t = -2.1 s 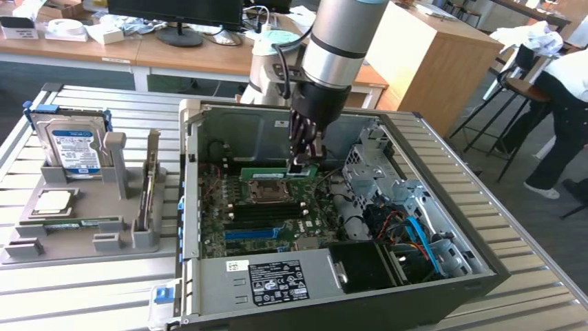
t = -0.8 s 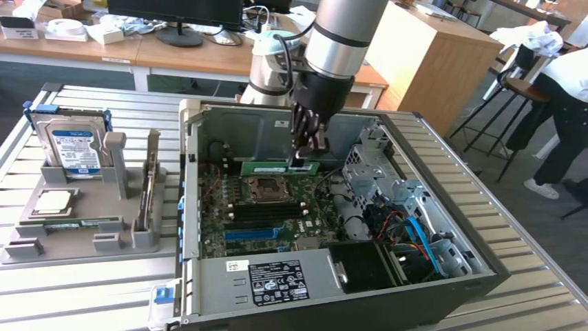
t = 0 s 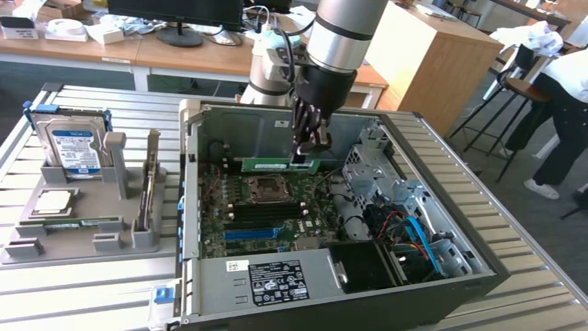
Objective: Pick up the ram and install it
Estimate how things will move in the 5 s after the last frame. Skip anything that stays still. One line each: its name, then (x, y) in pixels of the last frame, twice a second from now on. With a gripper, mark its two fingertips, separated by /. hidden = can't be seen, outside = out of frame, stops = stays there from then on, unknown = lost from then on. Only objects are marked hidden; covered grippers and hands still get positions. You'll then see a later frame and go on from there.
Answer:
green RAM stick: (280, 165) (281, 164) (281, 164) (281, 164) (281, 164) (281, 165) (280, 167) (279, 170) (279, 172) stops
gripper: (295, 160)/(296, 161) (295, 160)/(296, 161) (296, 159)/(296, 160) (296, 159)/(296, 160) (296, 159)/(296, 160) (295, 161)/(296, 161) (295, 163)/(295, 164) (294, 166)/(294, 167) (293, 169)/(293, 169) stops

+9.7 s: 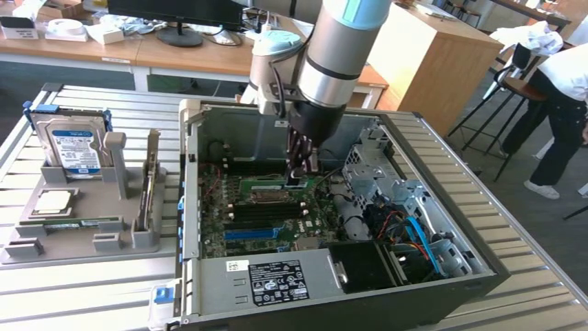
green RAM stick: (277, 186) (276, 188) (276, 191) (275, 193) (275, 195) (275, 197) (274, 198) (274, 200) stops
gripper: (290, 182)/(290, 183) (289, 185)/(289, 185) (288, 187)/(289, 188) (288, 189)/(288, 190) (287, 191)/(287, 192) (287, 193)/(287, 194) (286, 195)/(286, 195) stops

